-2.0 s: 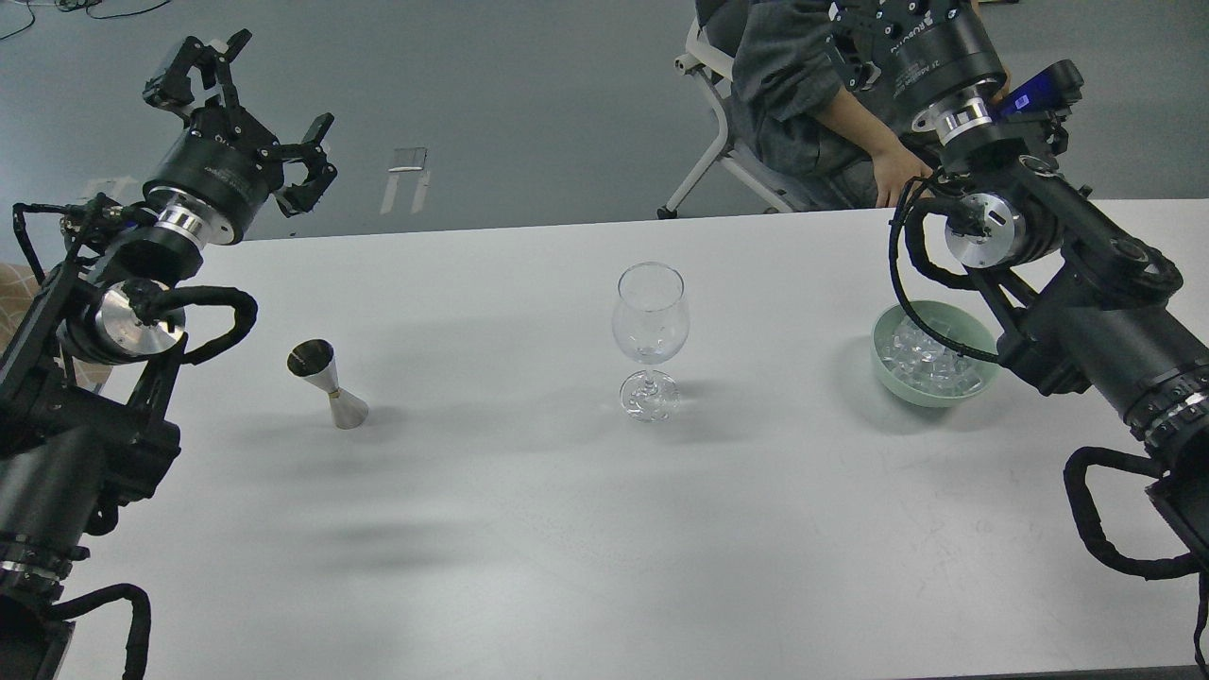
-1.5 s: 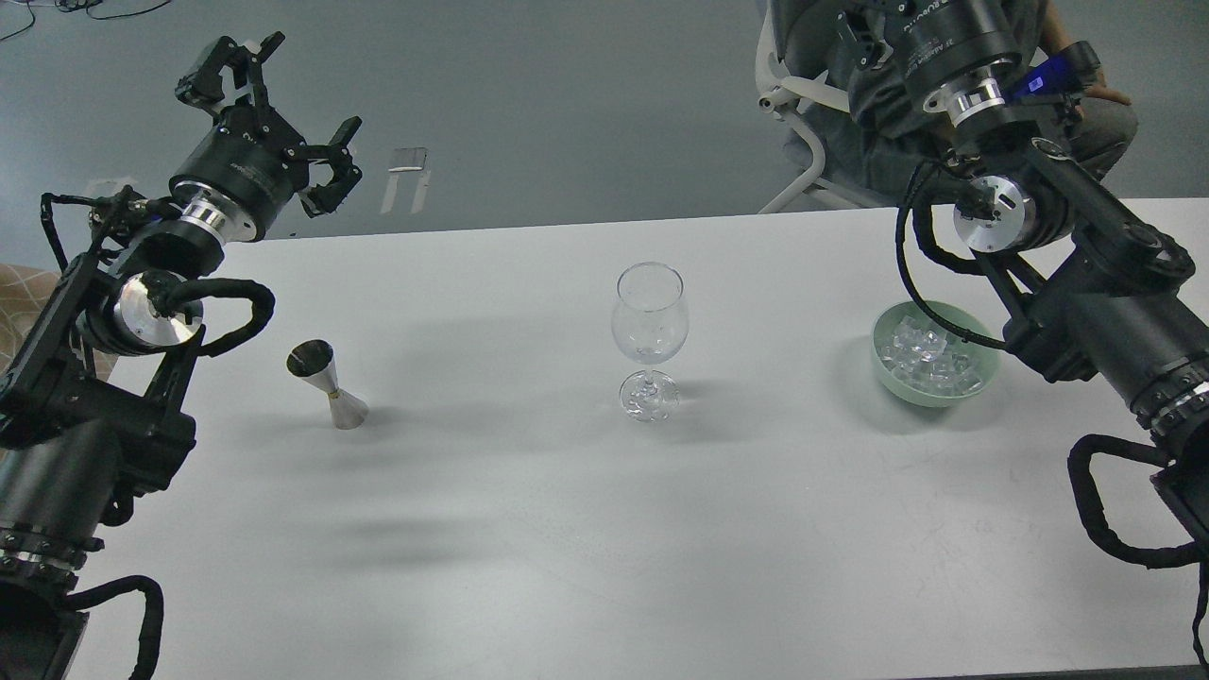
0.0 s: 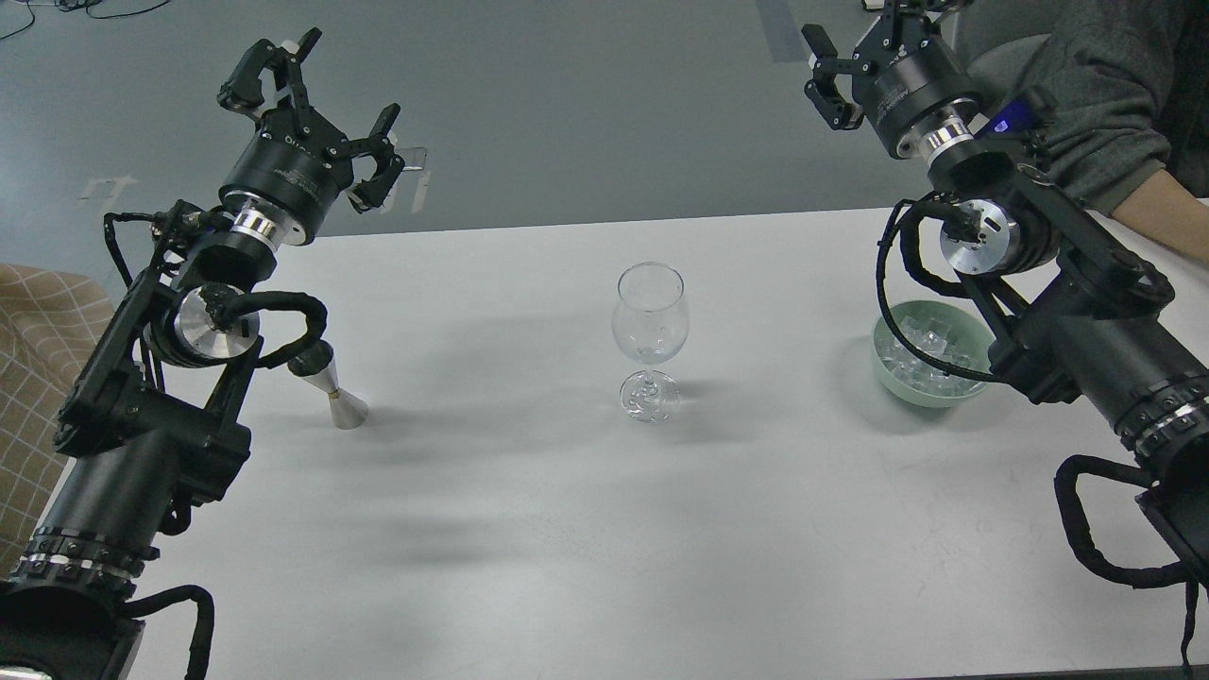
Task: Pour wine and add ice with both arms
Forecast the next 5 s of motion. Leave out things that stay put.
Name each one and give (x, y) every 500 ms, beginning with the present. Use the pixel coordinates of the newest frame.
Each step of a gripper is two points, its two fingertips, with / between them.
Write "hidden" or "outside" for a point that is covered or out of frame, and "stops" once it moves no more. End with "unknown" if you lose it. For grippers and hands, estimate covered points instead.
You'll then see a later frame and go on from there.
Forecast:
robot's left gripper: (312, 33)/(390, 105) (321, 24)/(400, 97) (345, 25)/(418, 103) (345, 39)/(418, 115) (374, 56)/(418, 137) (318, 82)/(336, 160) (154, 166)/(244, 240) (208, 351)/(303, 385) (262, 404)/(346, 418) (273, 395)/(352, 407) (283, 377)/(359, 389)
robot's right gripper: outside/(810, 28) outside/(806, 22) outside/(805, 28) outside/(807, 32) outside/(808, 33) outside/(807, 34) outside/(812, 54) outside/(809, 65) outside/(808, 76) (853, 5)/(799, 86) (849, 12)/(796, 93)

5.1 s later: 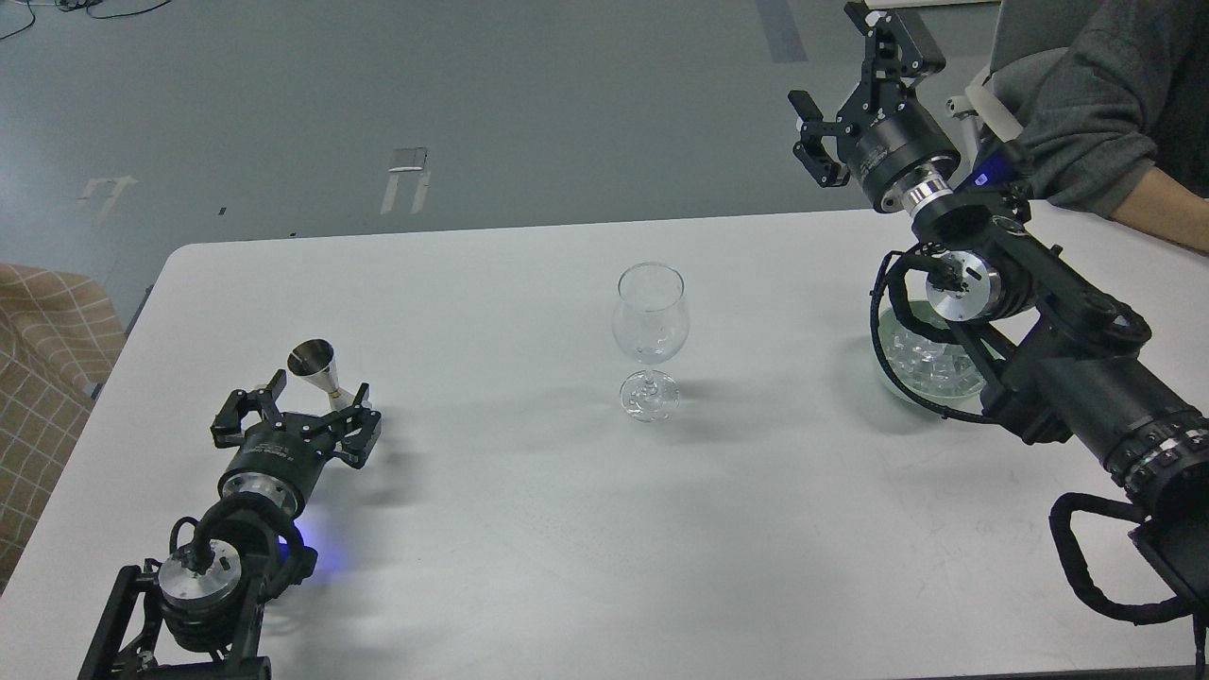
steel jigger: (329, 383) (327, 383) (325, 383) (325, 383) (324, 383) (321, 378) (319, 358) (332, 319) (412, 271) (492, 249) (534, 234)
robot's left gripper: (285, 374)/(358, 385) (286, 369)/(343, 377) (289, 365)/(345, 373) (296, 368)/(343, 374) (305, 368)/(342, 373) (315, 361)/(332, 364) (316, 358)/(328, 360) (328, 308)/(338, 310) (412, 270)/(421, 274) (493, 248)/(503, 253) (535, 230)/(544, 237)
robot's right gripper: (849, 13)/(796, 93) (848, 13)/(796, 94) (848, 17)/(796, 97) (849, 17)/(796, 97) (848, 15)/(796, 96) (849, 16)/(797, 96) (848, 17)/(795, 97) (844, 19)/(792, 99) (865, 59)/(814, 134) (910, 111)/(861, 181) (925, 130)/(876, 199)

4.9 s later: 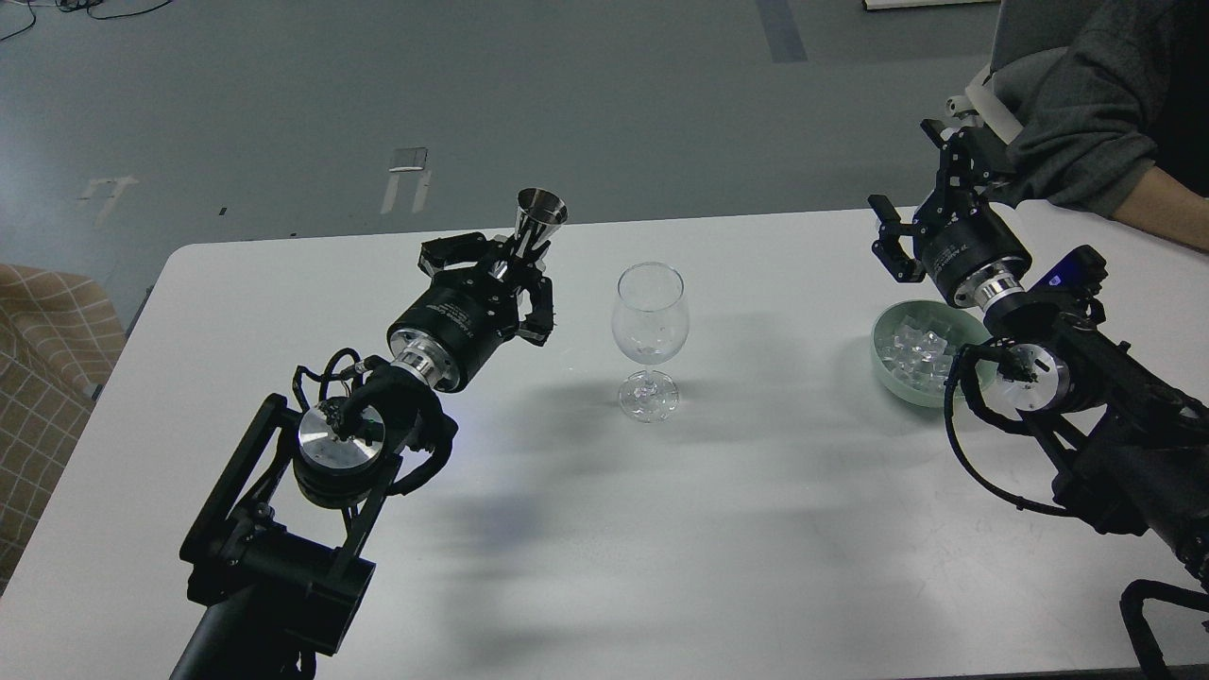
steel jigger: (527, 234) (559, 235) (575, 242) (583, 247) (591, 254) (599, 262) (593, 263) (588, 261) (590, 264) (591, 264) (591, 252)
robot's left gripper: (529, 232)/(539, 239) (581, 242)/(591, 249) (583, 237)/(593, 245) (588, 234)/(597, 244) (593, 238)/(601, 248) (595, 246)/(602, 256) (588, 244)/(593, 255) (579, 239)/(583, 250) (584, 241)/(587, 251) (583, 238)/(585, 249) (581, 217)/(583, 227)

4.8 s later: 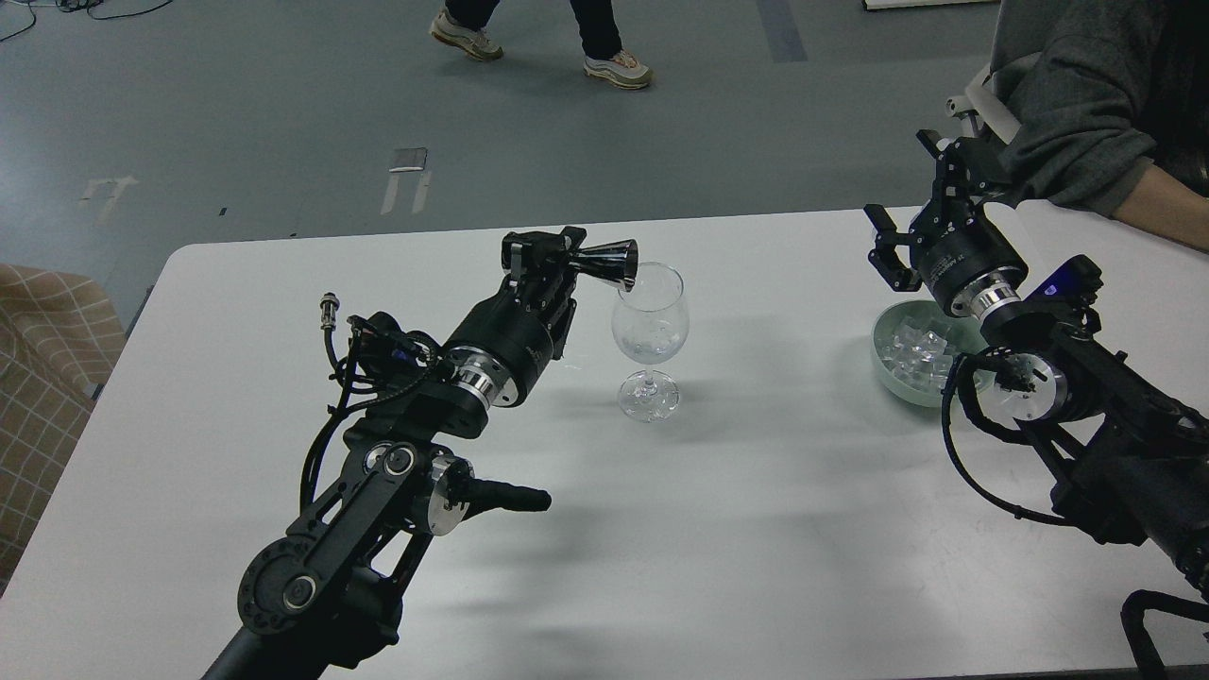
steel jigger: (589, 261) (595, 234) (503, 187) (379, 248) (351, 328) (358, 363) stops
robot's left gripper: (579, 231)/(581, 241) (582, 203)/(583, 214) (519, 178)/(528, 190) (366, 238)/(383, 243) (348, 337)/(371, 342) (336, 344)/(381, 353) (323, 346)/(399, 362) (308, 359)/(385, 376) (173, 347)/(264, 370) (94, 132)/(186, 205) (228, 71)/(291, 151)
robot's right gripper: (921, 139)/(871, 207) (920, 139)/(870, 207) (919, 139)/(870, 207) (919, 139)/(870, 207) (915, 140)/(866, 208) (915, 141)/(866, 208) (916, 140)/(867, 208) (916, 139)/(867, 207) (916, 133)/(866, 201) (1004, 66)/(960, 145) (976, 191)/(1025, 206)

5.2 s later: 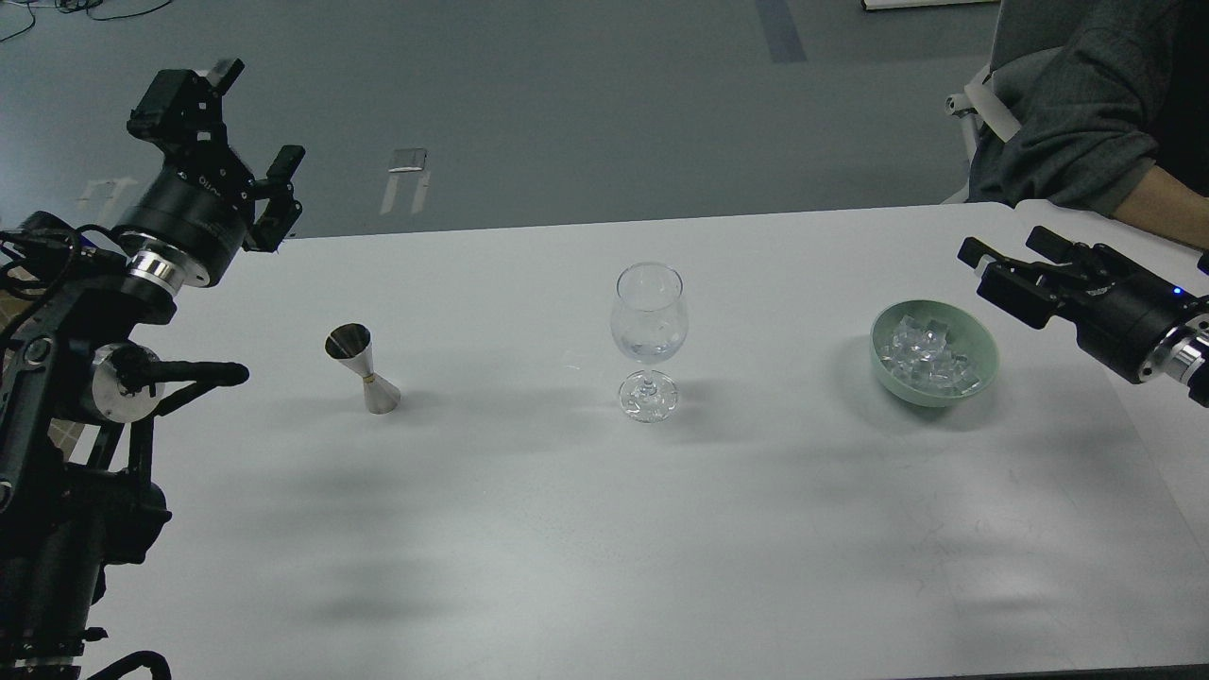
clear ice cube: (931, 340) (931, 340) (931, 340) (931, 340) (931, 340) (926, 335) (973, 207) (795, 42) (661, 201) (629, 252) (639, 261)
robot's left gripper: (233, 62)/(291, 142) (243, 63)/(300, 143) (249, 64)/(306, 144) (249, 65)/(306, 144) (250, 64)/(307, 143) (252, 65)/(310, 144) (255, 60)/(313, 140) (271, 60)/(326, 140) (282, 64)/(335, 144) stops
robot's right gripper: (961, 262)/(1024, 249) (917, 336)/(973, 315) (909, 348)/(948, 332) (909, 357)/(943, 344) (911, 352)/(934, 343) (917, 345)/(917, 345) (964, 211)/(964, 211) (782, 51)/(782, 51) (651, 225)/(651, 225) (630, 267)/(630, 267) (642, 272)/(642, 272)

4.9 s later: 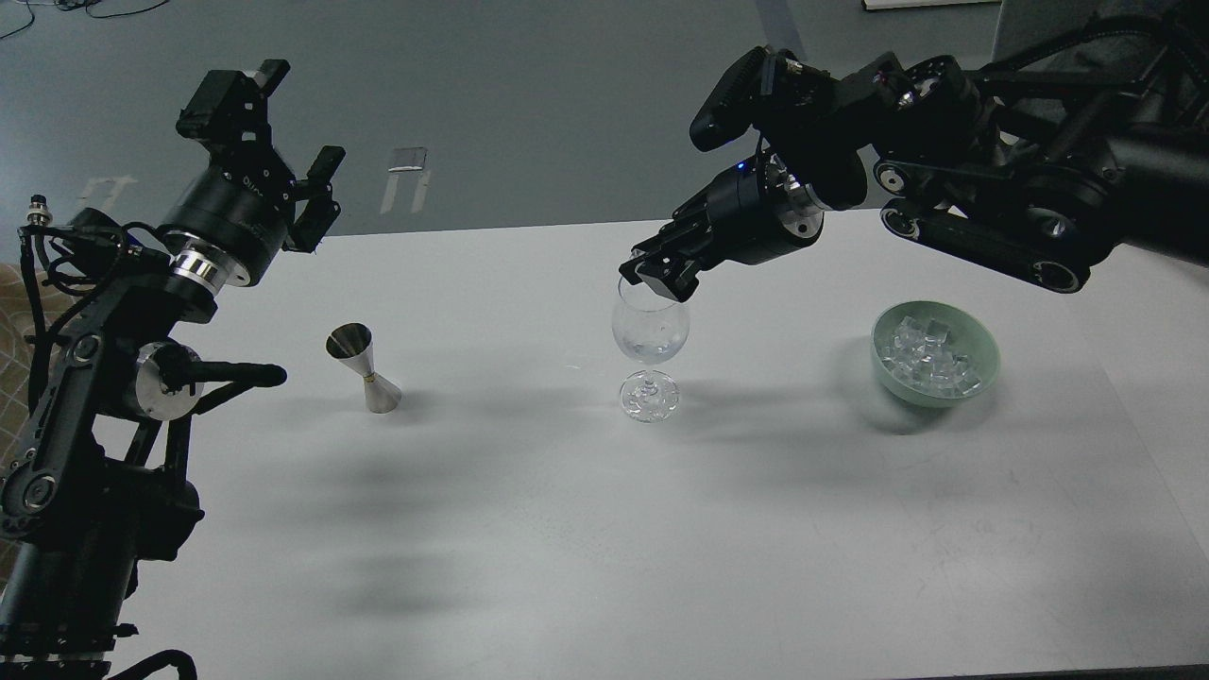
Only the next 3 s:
clear ice cube: (637, 261) (655, 261) (644, 328) (650, 338) stops
robot's left gripper: (280, 64)/(333, 144) (280, 64)/(334, 144) (279, 64)/(333, 143) (273, 56)/(329, 136) (281, 25)/(349, 107) (305, 20)/(371, 102) (391, 68)/(412, 150)
robot's right gripper: (638, 273)/(638, 273) (652, 279)/(660, 266) (644, 289)/(663, 259) (629, 151)/(686, 107) outside outside outside/(750, 34)

